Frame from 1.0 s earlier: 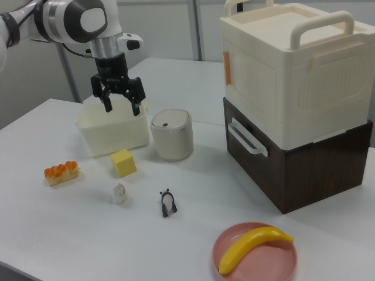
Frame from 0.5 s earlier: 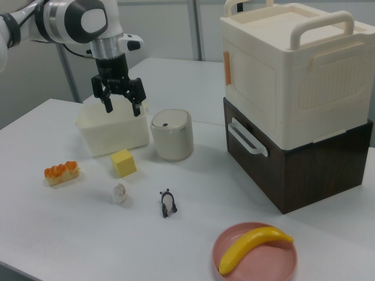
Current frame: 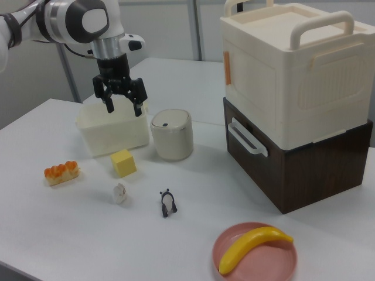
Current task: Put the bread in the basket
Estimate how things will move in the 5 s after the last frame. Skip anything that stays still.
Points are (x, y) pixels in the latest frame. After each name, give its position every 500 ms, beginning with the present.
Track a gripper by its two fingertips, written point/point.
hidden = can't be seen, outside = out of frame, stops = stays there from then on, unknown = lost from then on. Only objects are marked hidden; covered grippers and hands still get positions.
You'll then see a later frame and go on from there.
orange-topped bread: (62, 173) (62, 173) (62, 173) (63, 172) (65, 171) (68, 169) (78, 158) (95, 139) (112, 120) hidden hidden
gripper: (138, 116)/(113, 113) (137, 118)/(112, 115) (128, 119)/(104, 116) (88, 127)/(67, 123) (55, 163)/(42, 158) (68, 178)/(57, 173) (68, 144)/(66, 143) (81, 111)/(79, 108) (108, 109)/(100, 95) (108, 120)/(97, 110) (127, 117)/(108, 111)

